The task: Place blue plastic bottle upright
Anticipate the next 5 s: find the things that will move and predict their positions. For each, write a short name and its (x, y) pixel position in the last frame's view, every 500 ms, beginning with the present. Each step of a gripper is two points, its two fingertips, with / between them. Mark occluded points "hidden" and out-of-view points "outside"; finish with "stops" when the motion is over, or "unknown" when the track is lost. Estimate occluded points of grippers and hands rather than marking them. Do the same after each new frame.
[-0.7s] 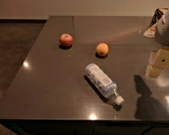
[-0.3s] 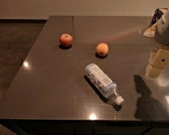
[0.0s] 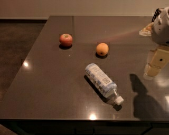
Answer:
clear plastic bottle with blue label: (102, 82) (102, 82) (102, 82) (102, 82) (102, 82) (102, 82) (102, 82) (102, 82) (101, 83) (99, 82) (97, 80)
robot gripper: (139, 33)/(146, 78) (122, 36)/(142, 79) (108, 42)/(140, 84) (92, 57)/(137, 89) (82, 68)/(133, 86) (78, 76)/(129, 82) (81, 81)/(127, 83) (83, 87)/(124, 84) (88, 90)/(119, 86) (92, 90)/(114, 88) (88, 86)/(111, 87)

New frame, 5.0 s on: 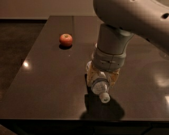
clear plastic bottle with blue label: (97, 80) (94, 74) (92, 67) (93, 64) (94, 62) (94, 63) (92, 63) (89, 62) (89, 63) (88, 64) (88, 65)
robot gripper: (88, 86)/(111, 87) (83, 75)/(105, 82) (79, 62)/(98, 77) (83, 55)/(94, 72) (87, 51)/(91, 68) (90, 50)/(90, 66) (90, 50)/(88, 65) (90, 49)/(86, 64) (89, 50)/(85, 65) (89, 52)/(85, 67) (88, 52)/(85, 68)

